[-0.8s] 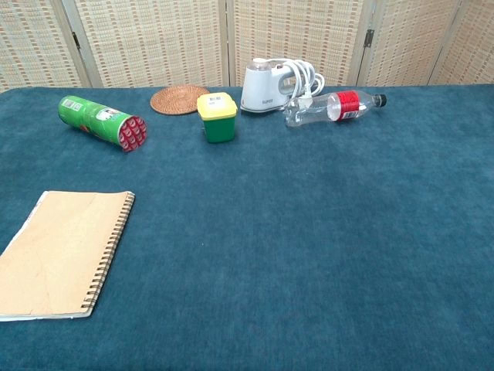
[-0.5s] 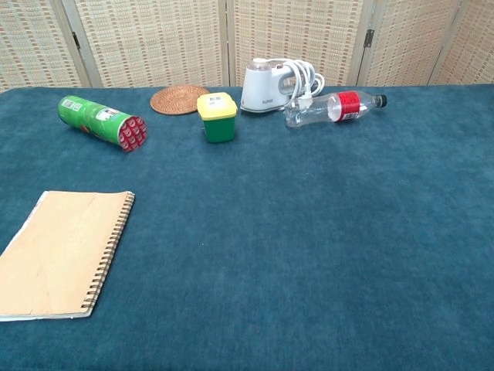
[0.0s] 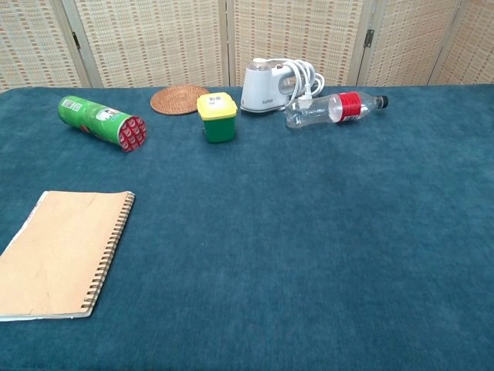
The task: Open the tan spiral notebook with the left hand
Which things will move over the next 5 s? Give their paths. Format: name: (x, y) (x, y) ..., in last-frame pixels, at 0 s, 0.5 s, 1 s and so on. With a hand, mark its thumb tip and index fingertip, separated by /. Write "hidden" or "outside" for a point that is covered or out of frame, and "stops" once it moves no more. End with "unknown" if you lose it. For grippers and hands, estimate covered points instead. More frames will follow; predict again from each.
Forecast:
tan spiral notebook: (59, 254) (59, 254) (59, 254) (59, 254) (64, 254) (80, 252) (111, 241) (144, 228) (152, 228) (117, 239) (104, 259)
left robot hand: outside (0, 251)/(5, 189) (0, 257)/(44, 196) (0, 259)/(42, 197) (5, 260)/(56, 207) (25, 260)/(72, 209) (61, 249)/(96, 204) (98, 228)/(128, 197) (117, 210)/(145, 200) (94, 191)/(115, 203) (137, 196)/(147, 220)

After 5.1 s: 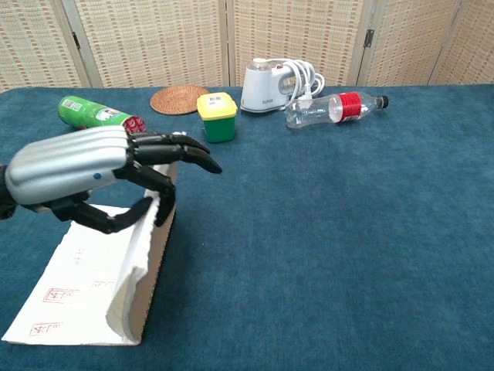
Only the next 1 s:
tan spiral notebook: (104, 264) (154, 277) (154, 277)
left robot hand: (151, 199)/(158, 225) (217, 224)/(290, 146) outside

